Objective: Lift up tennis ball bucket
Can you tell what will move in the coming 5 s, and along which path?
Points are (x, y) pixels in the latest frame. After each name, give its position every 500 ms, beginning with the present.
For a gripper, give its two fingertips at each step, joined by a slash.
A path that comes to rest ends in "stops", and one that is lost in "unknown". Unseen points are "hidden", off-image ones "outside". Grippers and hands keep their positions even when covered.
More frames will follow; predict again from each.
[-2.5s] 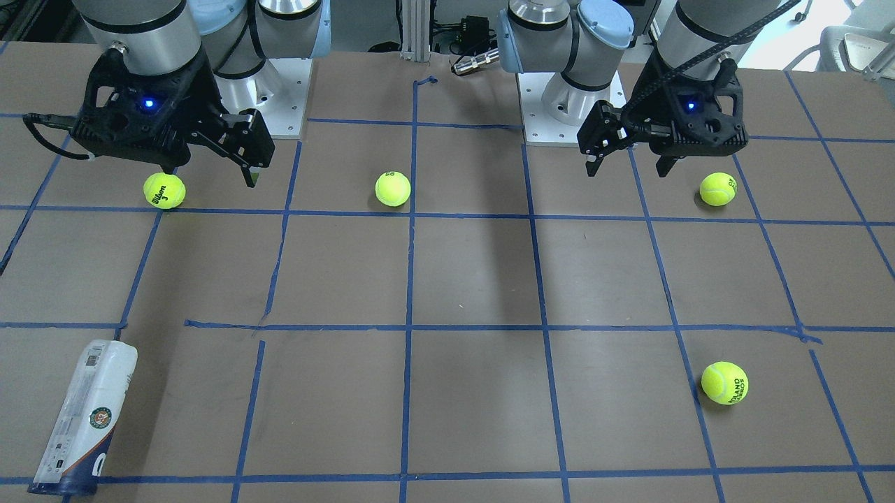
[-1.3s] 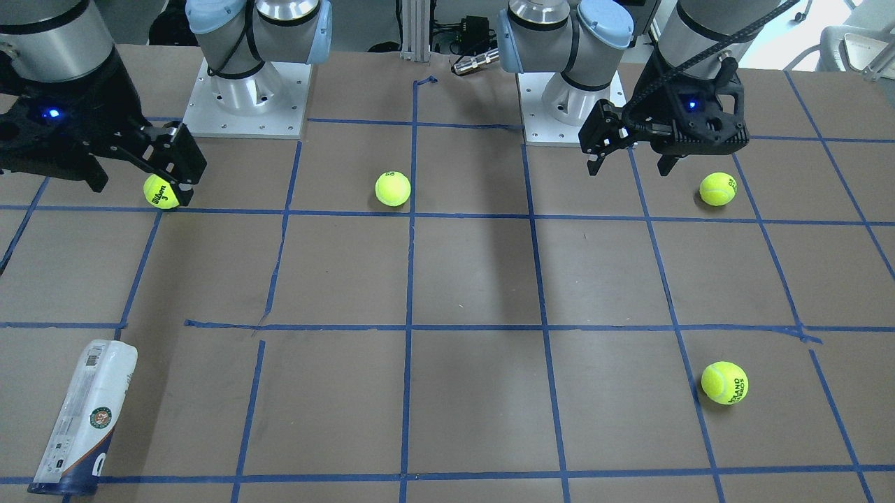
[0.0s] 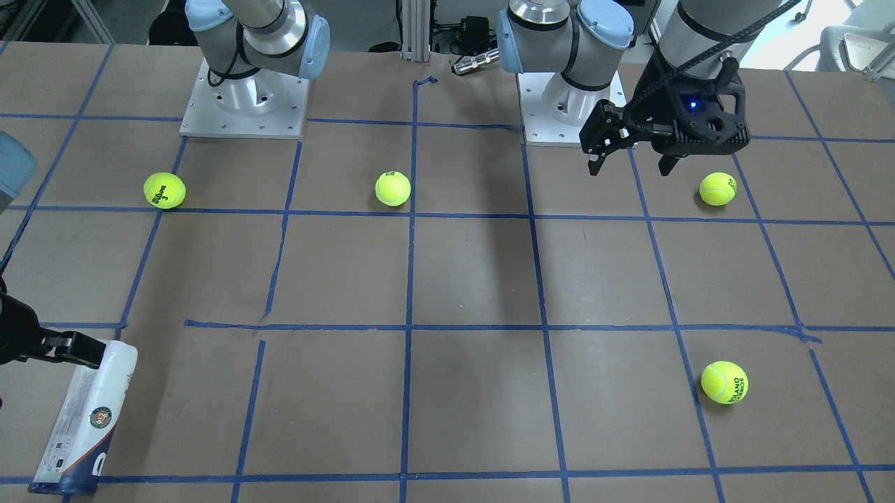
white and blue tennis ball can: (87, 416) (89, 416) (92, 415) (118, 413) (229, 402) (318, 387) (408, 372) (493, 358) (488, 365) (482, 372) (477, 379)
robot's left gripper: (658, 172)/(594, 172) (658, 173)/(594, 173) (659, 174)/(595, 174) (660, 174)/(596, 174) (672, 179)/(607, 180) (708, 187)/(642, 184) stops
robot's right gripper: (95, 363)/(29, 355) (111, 398)/(49, 397) (130, 410)/(73, 410) (142, 406)/(104, 408) (256, 389)/(217, 403) (385, 360)/(359, 385) (454, 348)/(441, 377) (488, 352)/(483, 379) (483, 359)/(484, 388) (469, 368)/(471, 401) (470, 357)/(472, 406)

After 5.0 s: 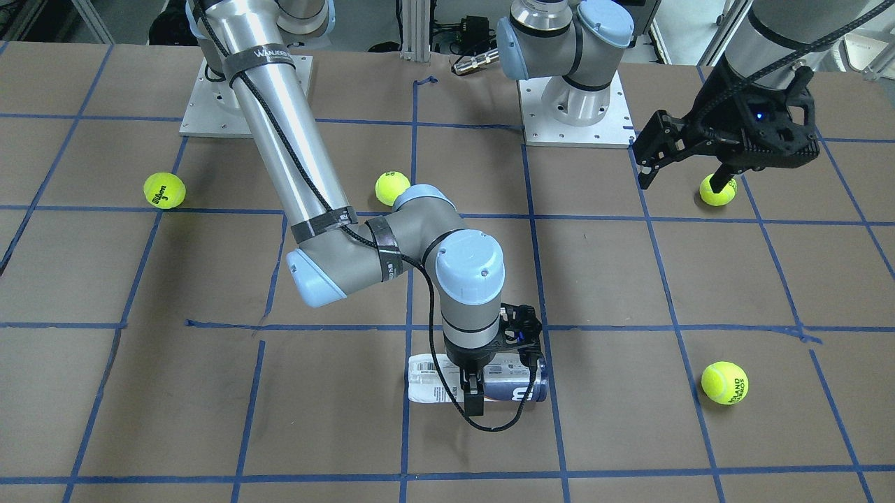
white and blue tennis ball can: (477, 379) (479, 396) (477, 385) (478, 387) (478, 390) (478, 390) (478, 390) (476, 390) (473, 391) (482, 393) (507, 395)
robot's left gripper: (709, 189)/(643, 186) (708, 190)/(643, 186) (681, 225)/(620, 215) (629, 289)/(578, 277) (596, 344)/(553, 334) (575, 382)/(538, 379) (557, 390)/(524, 392) (544, 386)/(512, 390) (531, 384)/(501, 388) (519, 388)/(509, 390) (538, 397)/(536, 398)
robot's right gripper: (470, 357)/(472, 406) (443, 351)/(438, 405) (356, 311)/(311, 358) (281, 222)/(207, 243) (261, 171)/(183, 177) (251, 176)/(169, 181) stops

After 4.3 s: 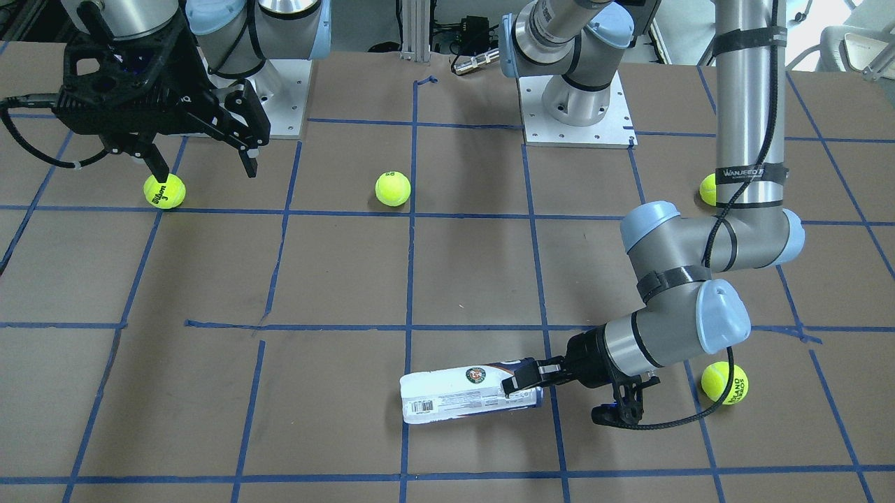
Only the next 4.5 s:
white and blue tennis ball can: (471, 391) (500, 395) (516, 392) (526, 391) (521, 394) (519, 392) stops
robot's left gripper: (521, 385)/(503, 388) (531, 396)/(526, 397) (539, 395)/(539, 395) (519, 380)/(519, 380) (504, 384)/(504, 384) (504, 377)/(489, 378) (510, 363)/(454, 367) (533, 324)/(463, 330) (617, 253)/(542, 254) (670, 205)/(600, 208)

